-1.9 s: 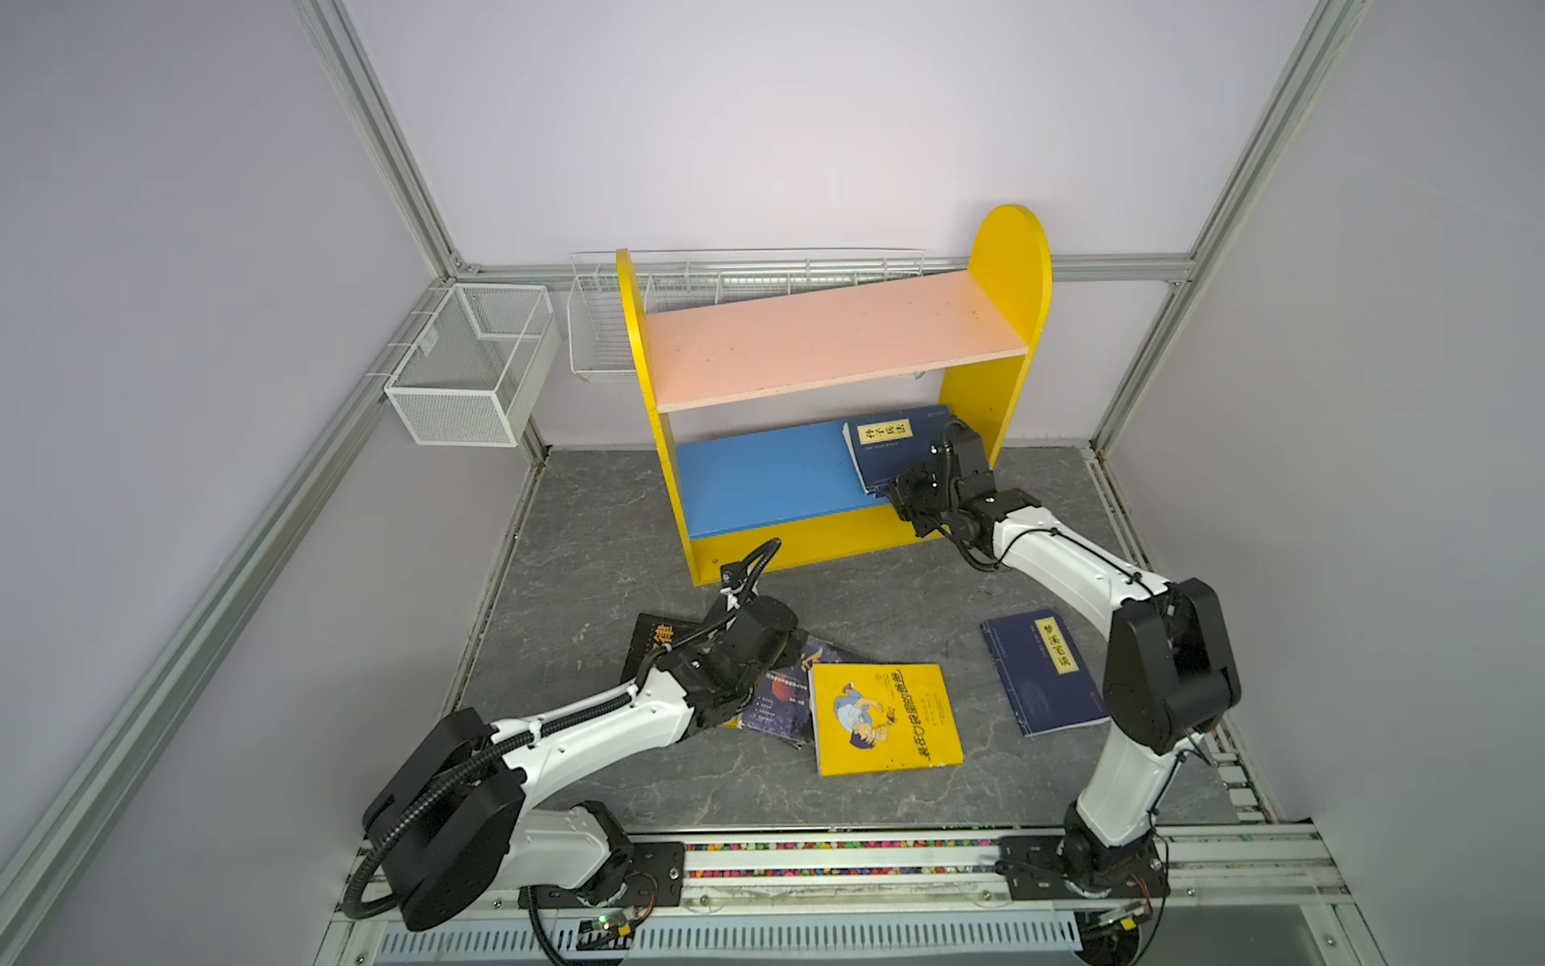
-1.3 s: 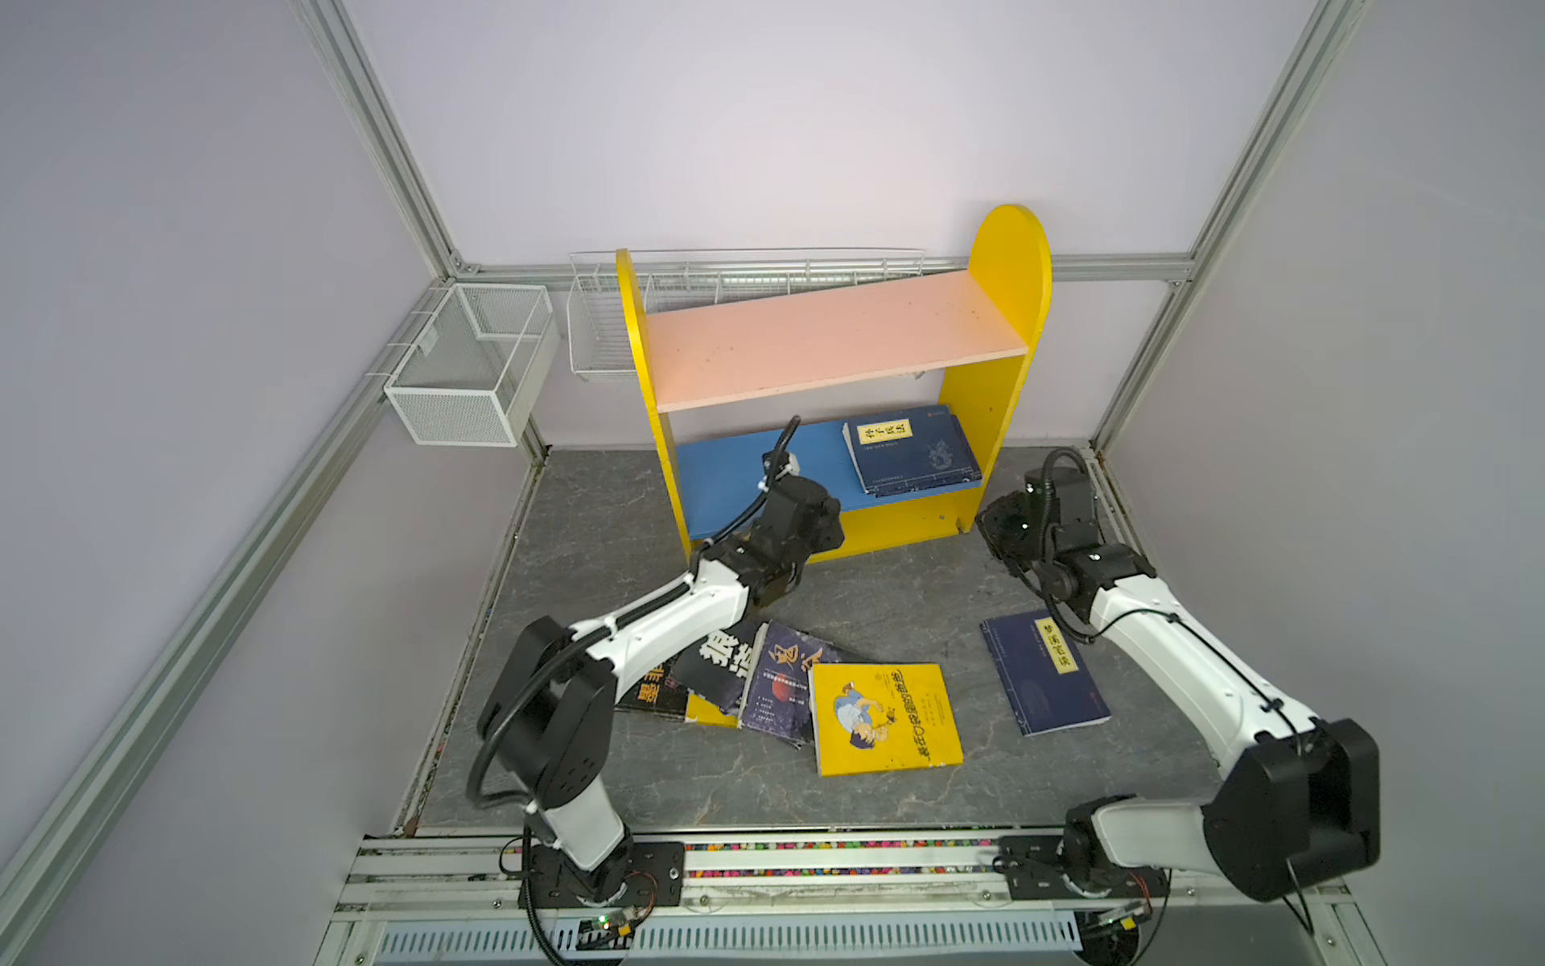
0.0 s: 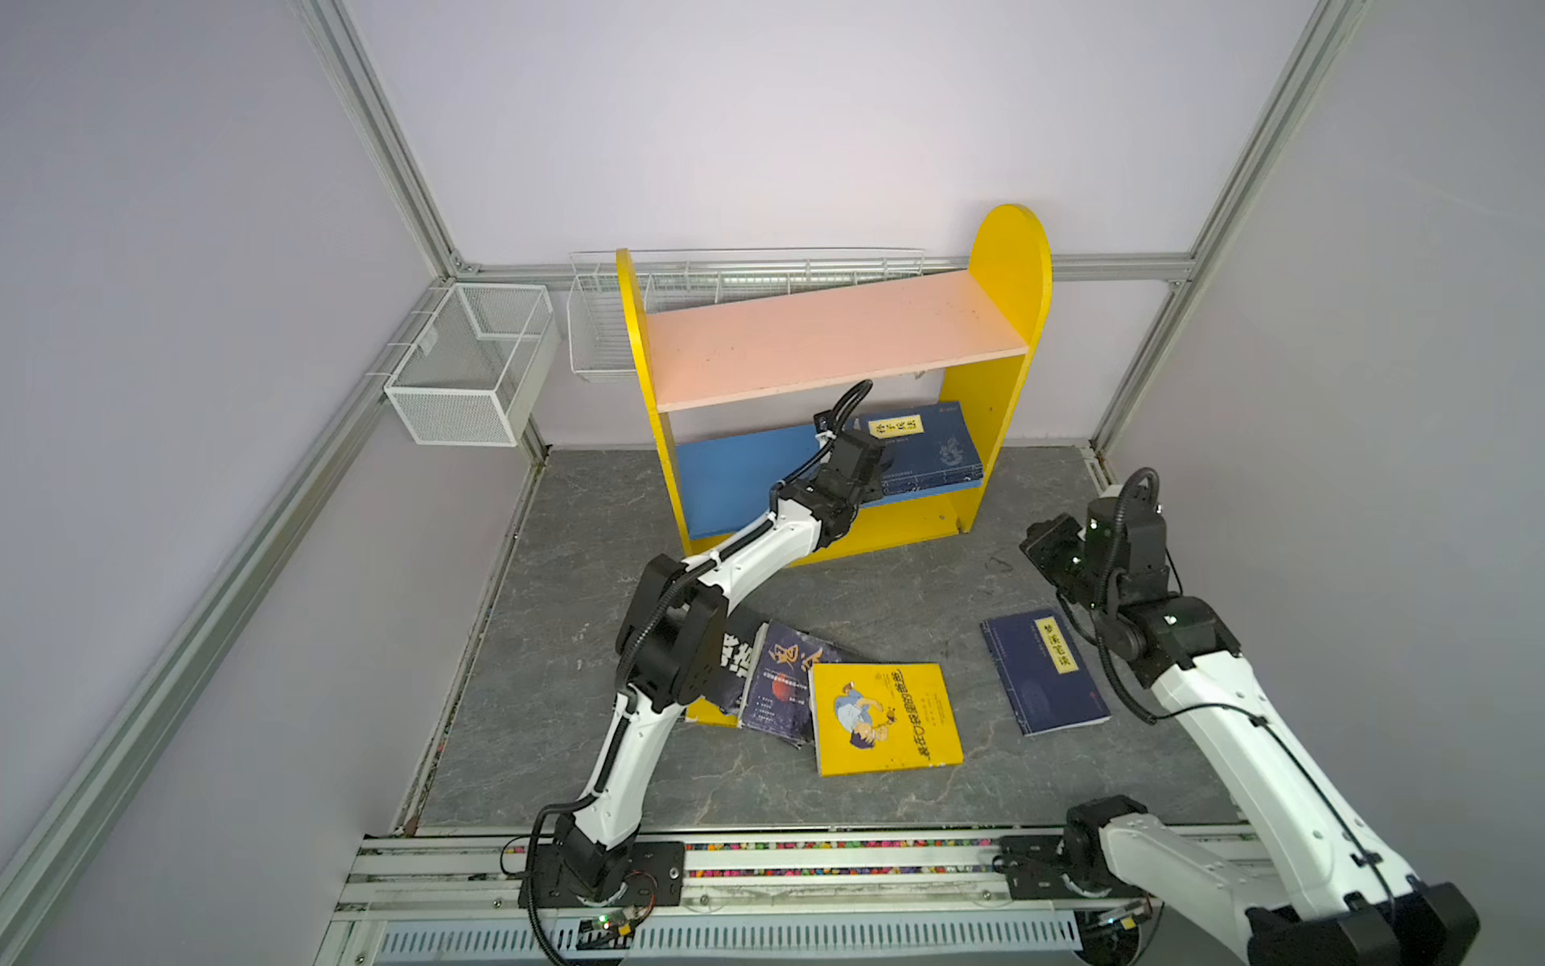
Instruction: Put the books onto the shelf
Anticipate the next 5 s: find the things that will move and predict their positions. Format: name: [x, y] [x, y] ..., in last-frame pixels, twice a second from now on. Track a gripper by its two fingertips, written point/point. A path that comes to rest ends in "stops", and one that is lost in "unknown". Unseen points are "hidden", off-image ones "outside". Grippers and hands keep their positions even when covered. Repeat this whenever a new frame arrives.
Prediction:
indigo book with yellow label: [1043, 669] [1043, 669] [1043, 669] [1034, 662] [978, 628] [975, 625] stops
left gripper: [867, 454]/[884, 469] [866, 461]/[883, 476] [859, 497]/[875, 512] [891, 568]/[900, 590] [898, 582]/[898, 609] [917, 584]/[912, 609] [934, 595]/[927, 621] [936, 604]/[929, 630] [929, 595]/[921, 621] [923, 571]/[916, 595] [942, 585]/[932, 611]
right gripper: [1024, 534]/[1036, 558] [1029, 565]/[1046, 591] [1069, 627]/[1092, 690] [1044, 633]/[1092, 694] [961, 594]/[1004, 633] [992, 613]/[1033, 667] [985, 617]/[1019, 677] [982, 604]/[1019, 664] [1001, 634]/[1028, 697] [998, 625]/[1024, 688] [996, 616]/[1022, 679]

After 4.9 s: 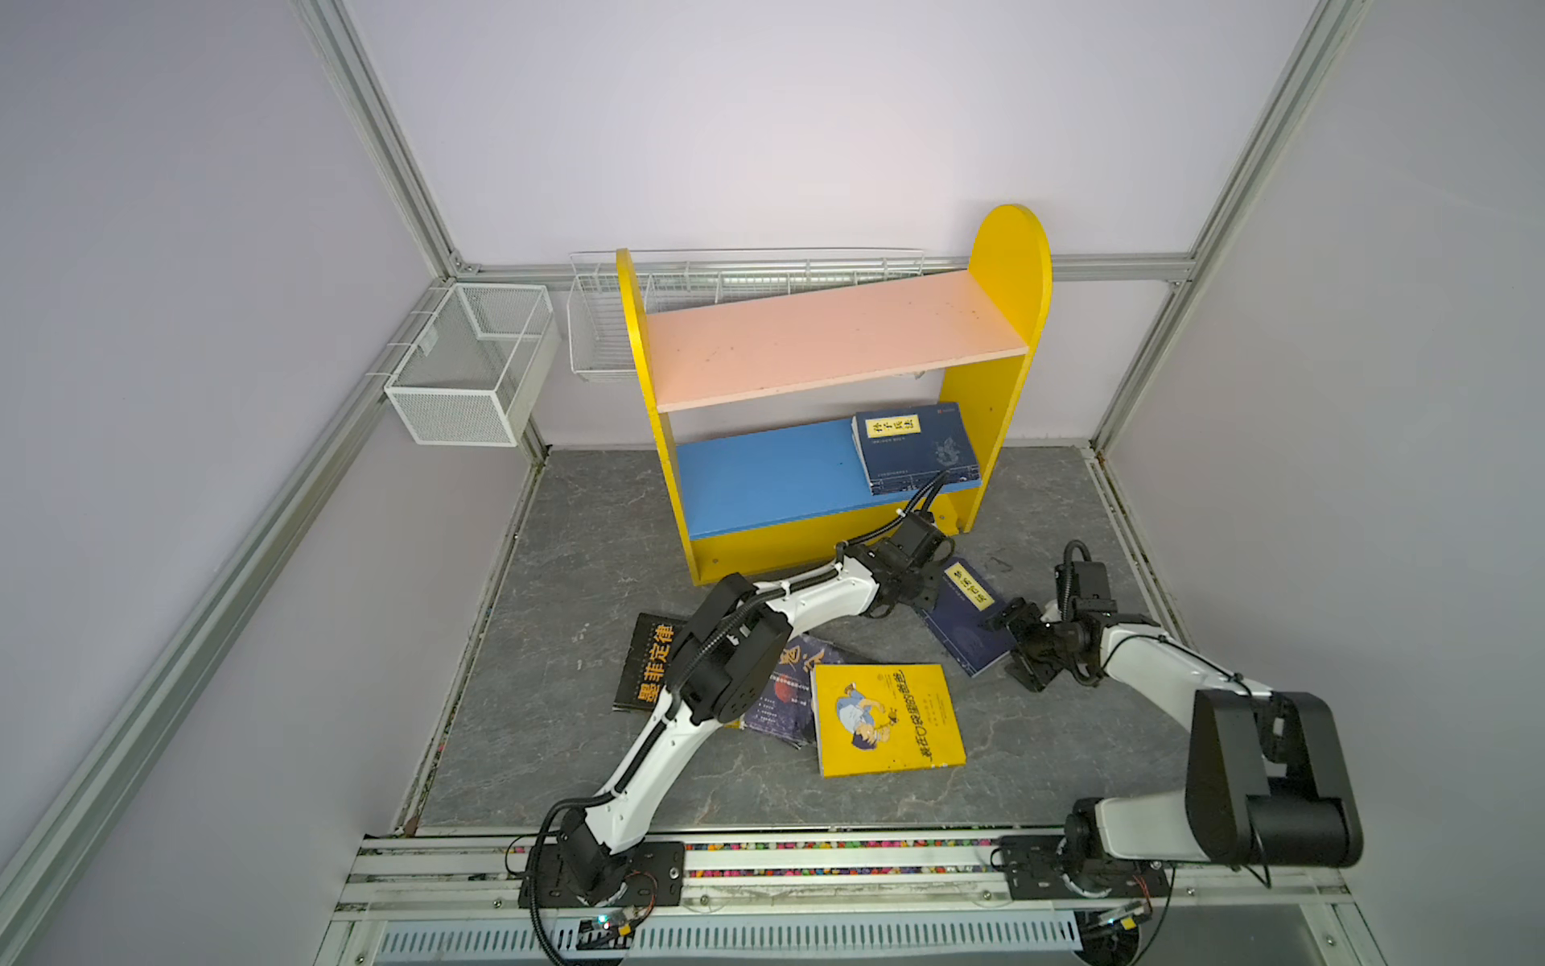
indigo book with yellow label: [970, 616] [973, 618] [960, 628] [949, 630] [949, 626] [978, 620] [991, 630] [995, 635] [994, 634] [988, 628] [980, 616]
left gripper: [939, 580]/[929, 604] [954, 609]/[944, 638] [944, 634]/[933, 662] [915, 618]/[908, 642] [904, 605]/[897, 630] [926, 629]/[915, 657] [938, 642]/[925, 669] [959, 604]/[944, 629] [962, 596]/[948, 620] [957, 600]/[942, 624] [949, 592]/[934, 616]
right gripper: [995, 618]/[1021, 681] [999, 606]/[1026, 669] [1000, 586]/[1034, 644] [1001, 630]/[1031, 694] [985, 615]/[1010, 676] [1008, 582]/[1042, 640] [1022, 623]/[1055, 687] [1017, 649]/[1044, 715] [1001, 638]/[1025, 703] [997, 630]/[1020, 693] [995, 625]/[1014, 679]

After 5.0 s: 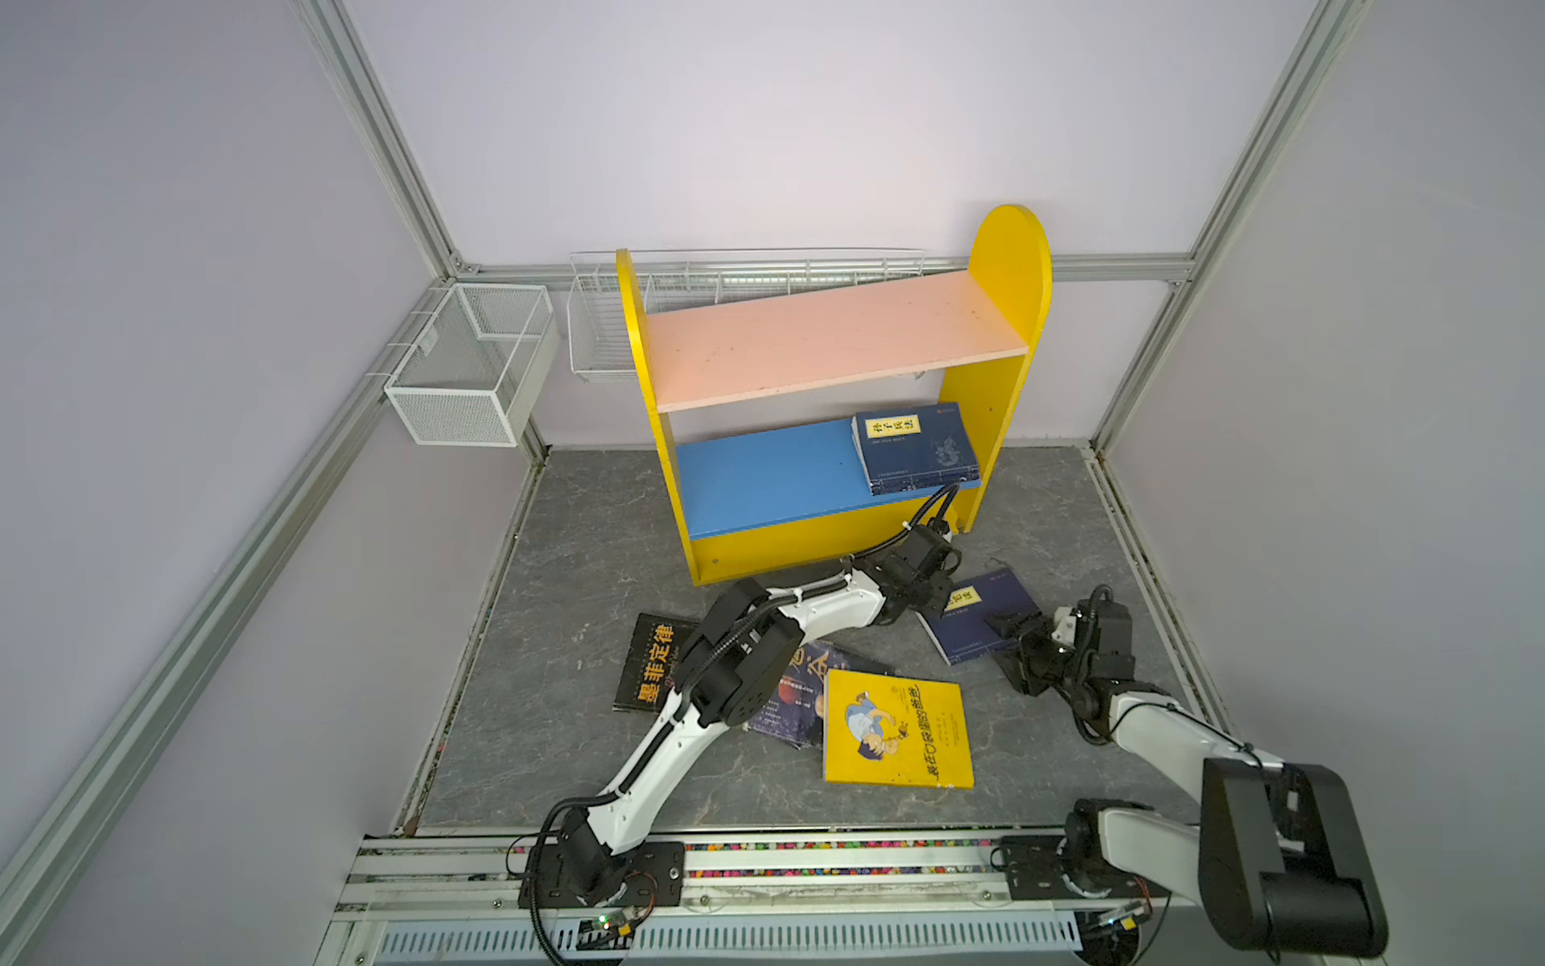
indigo book with yellow label: [980, 616] [999, 605] [1007, 589] [994, 514] [940, 451] [935, 424] [930, 429] [929, 449] stops
left gripper: [949, 592]/[934, 616] [961, 611]/[946, 637] [944, 616]/[932, 640] [871, 599]/[865, 623] [839, 610]/[830, 633] stops
right gripper: [995, 625]/[1014, 679] [1000, 620]/[1014, 656] [1007, 606]/[1016, 629] [1002, 543]/[1010, 563] [943, 480]/[950, 500] [929, 455]/[934, 474] [923, 458]/[928, 477] [922, 469]/[921, 491] [918, 467]/[914, 493] [922, 469]/[920, 495] [928, 472]/[930, 499]

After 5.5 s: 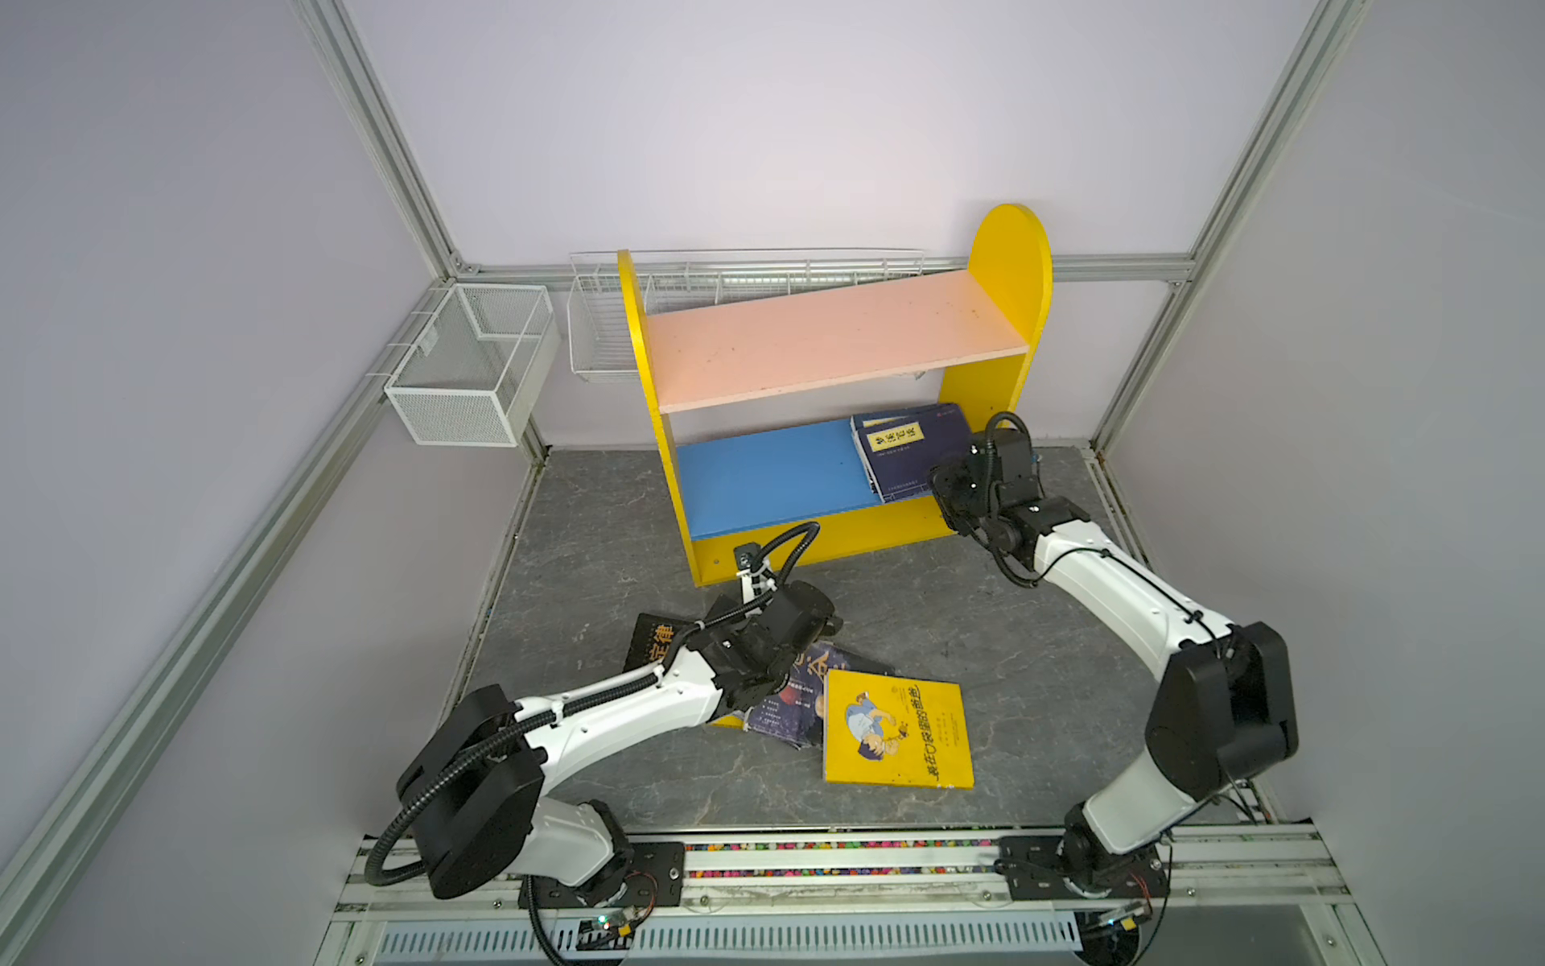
left gripper: [835, 616]/[826, 638] [835, 616]/[826, 638] [835, 616]/[826, 638] [835, 616]/[826, 638] [836, 616]/[826, 638] [838, 618]/[828, 640] [838, 618]/[828, 640] [837, 618]/[828, 640] [838, 625]/[827, 648] [846, 668]/[833, 694] [838, 696]/[825, 722]
right gripper: [934, 476]/[939, 502] [921, 486]/[933, 508] [912, 490]/[928, 509] [910, 482]/[925, 501] [911, 478]/[926, 497] [911, 487]/[928, 504] [903, 484]/[920, 501] [905, 481]/[922, 498] [919, 519]/[942, 539] [940, 643]/[980, 667] [932, 703]/[972, 726]

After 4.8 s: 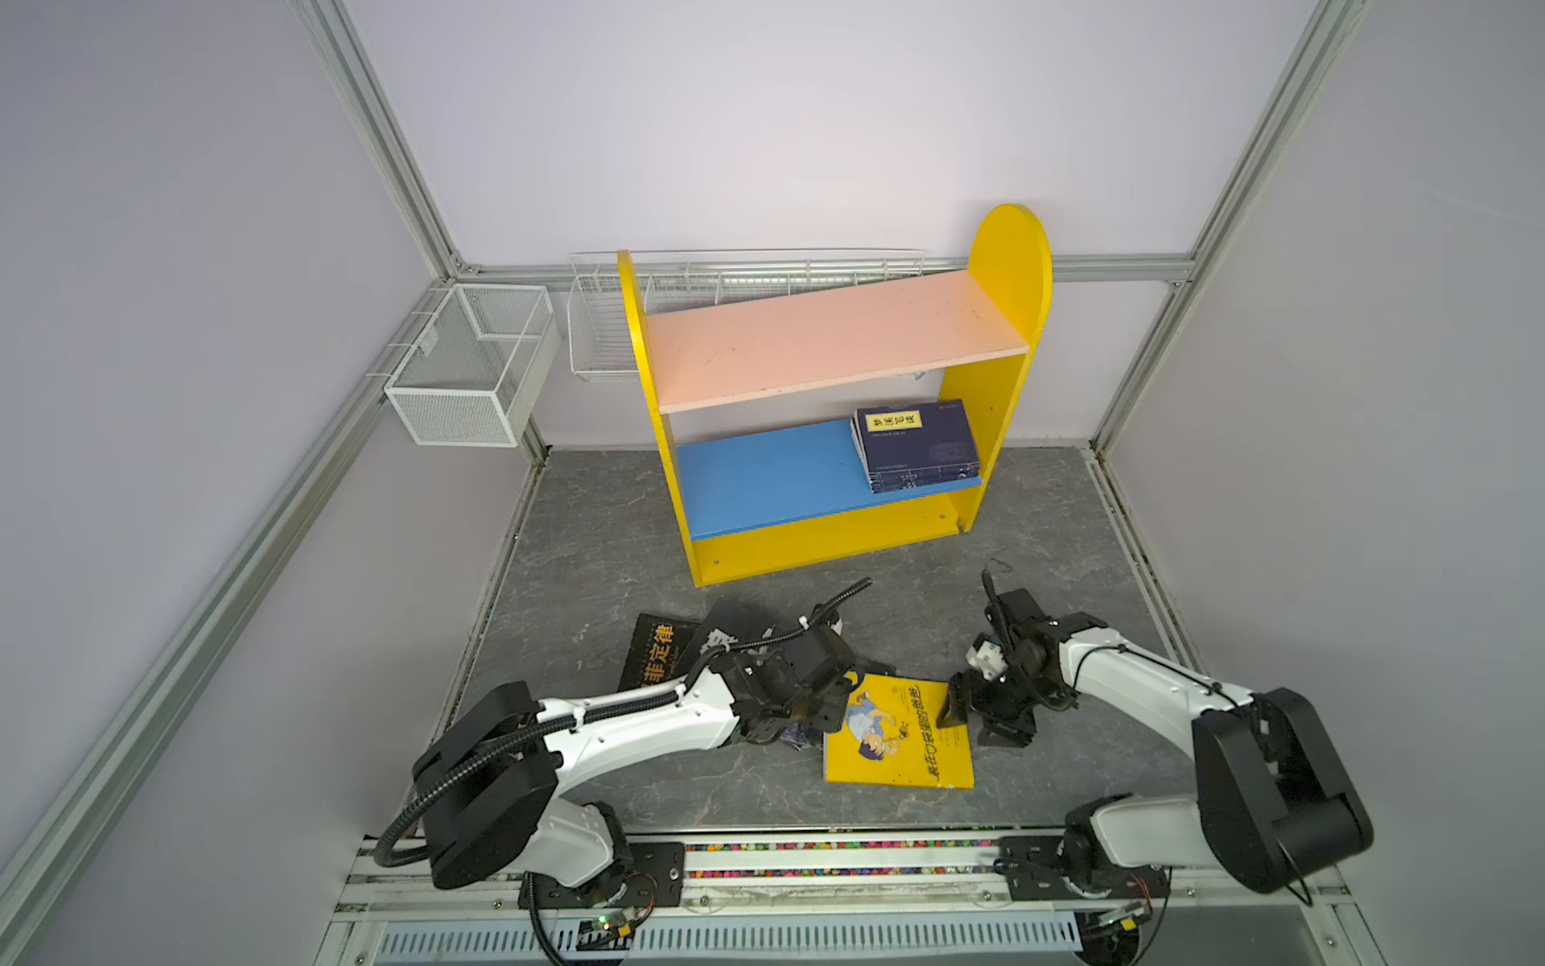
yellow book with cartoon: [898, 729] [868, 706] [838, 683] [809, 659] [807, 655] [809, 623] [795, 556] [768, 477] [747, 471] [744, 475] [751, 485]
purple book with portrait: [818, 696] [807, 688] [796, 681] stops
black book with orange title: [676, 669] [661, 669] [647, 669] [633, 669] stops
left gripper: [845, 700]/[833, 727] [828, 688]/[814, 715] [811, 676]/[796, 703] [794, 664]/[777, 691] [797, 664]/[779, 691] [777, 670]/[761, 696] [741, 683]/[736, 709] [705, 697]/[714, 724] stops
right gripper: [942, 712]/[982, 737] [918, 689]/[955, 710] [895, 666]/[928, 683] [872, 642]/[900, 657] [862, 632]/[885, 646] [872, 595]/[885, 607] [858, 536]/[867, 551] [823, 472]/[833, 490] [800, 470]/[812, 490] [793, 469]/[805, 489] [785, 473]/[794, 495]

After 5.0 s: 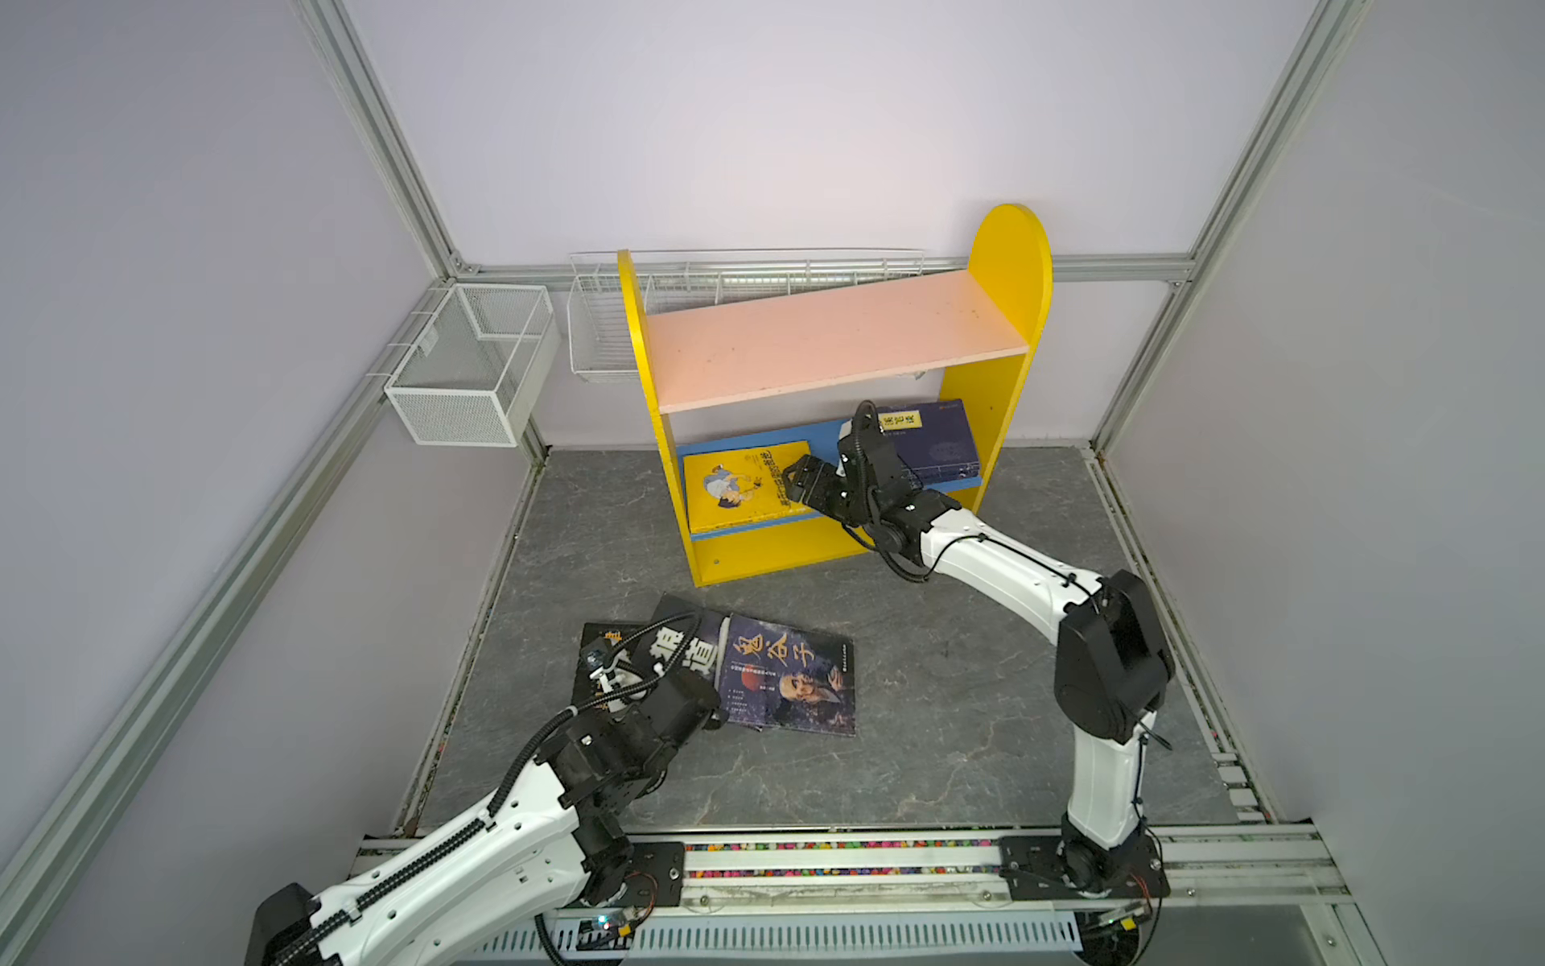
purple book with portrait: [785, 676] [785, 676] [785, 676] [789, 674] [782, 648] [780, 618] [778, 603] [777, 583] [776, 576] [792, 546] [814, 505]
left gripper: [707, 696]/[719, 720] [727, 686]/[734, 708] [744, 691]/[748, 717] [741, 686]/[744, 710] [728, 676]/[733, 697] [722, 657]/[729, 676] [725, 641]/[732, 659] [725, 628]/[732, 645] [723, 625]/[730, 641] [705, 635]/[716, 654] [683, 647]/[698, 669]
right gripper: [785, 473]/[794, 495] [818, 536]/[828, 558] [857, 640]/[884, 683] [835, 642]/[862, 683] [835, 619]/[866, 650] [847, 589]/[874, 618] [844, 603]/[867, 630] [841, 593]/[861, 619] [846, 575]/[862, 600] [860, 547]/[875, 570] [874, 517]/[888, 539]

